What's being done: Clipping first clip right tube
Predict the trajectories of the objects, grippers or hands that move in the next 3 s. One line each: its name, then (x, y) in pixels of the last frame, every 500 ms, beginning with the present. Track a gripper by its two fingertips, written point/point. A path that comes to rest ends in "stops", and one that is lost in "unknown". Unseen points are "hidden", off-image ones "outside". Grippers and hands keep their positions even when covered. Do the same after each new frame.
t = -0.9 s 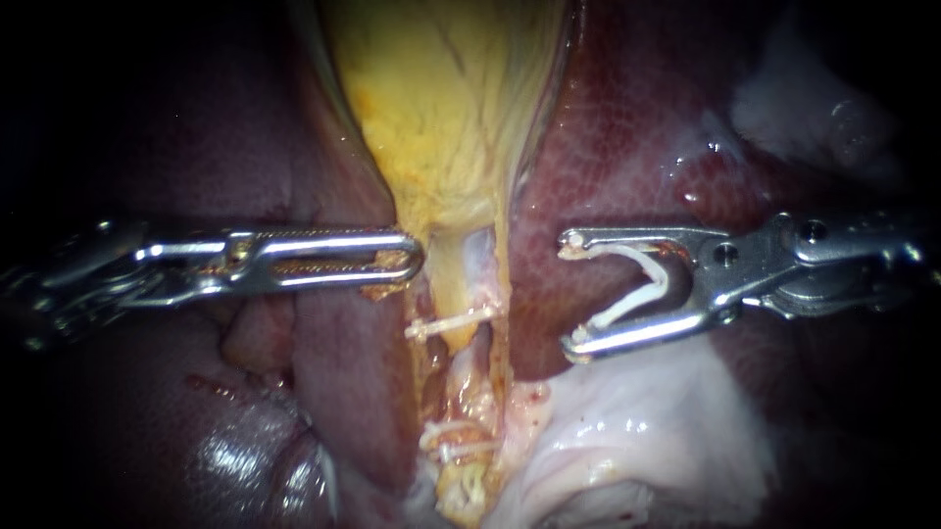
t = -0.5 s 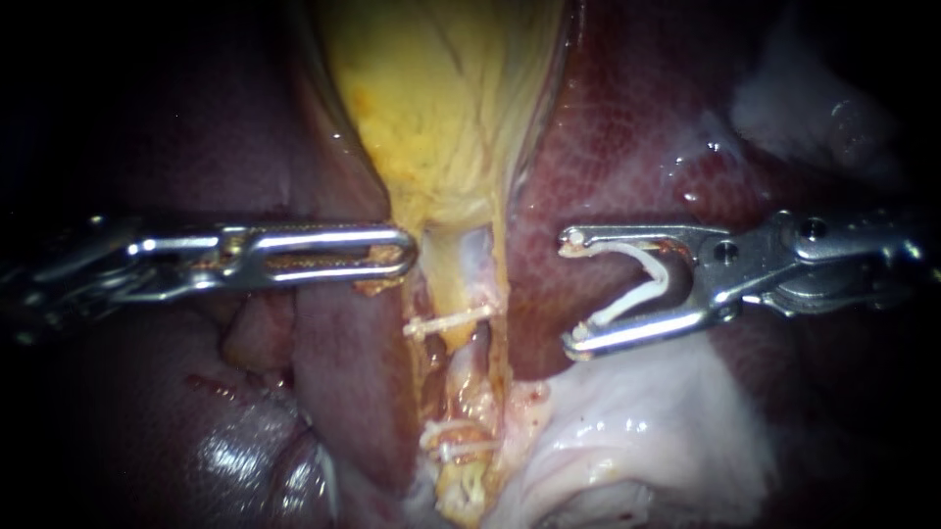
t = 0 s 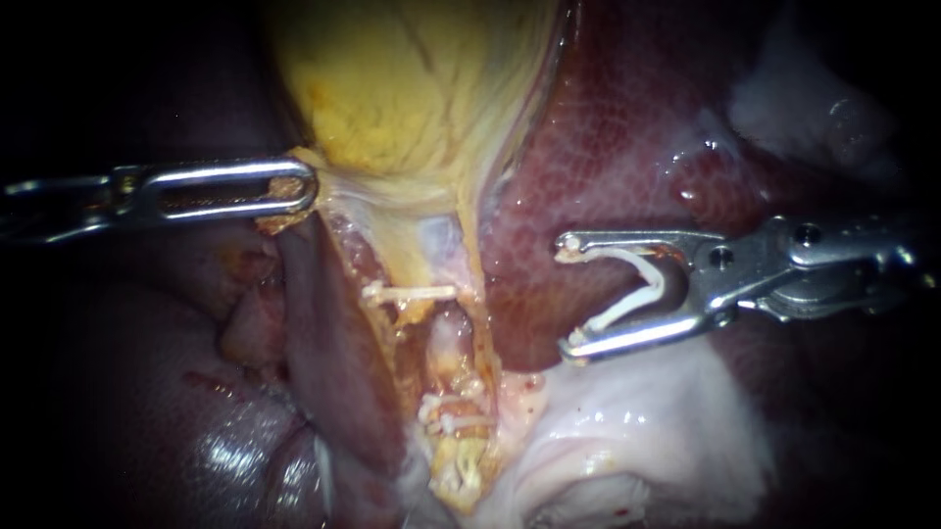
white surgical clip: (622, 289) (570, 347) (528, 339) (496, 351) (500, 416) (503, 429) (500, 410)
left gripper: (318, 185)/(313, 195) (315, 191)/(310, 201) (307, 203)/(303, 212) stops
right gripper: (556, 242)/(562, 354) (516, 307)/(519, 404) (484, 306)/(484, 388) (460, 320)/(451, 398) (468, 381)/(457, 467) (472, 394)/(460, 482) (463, 397)/(451, 435)

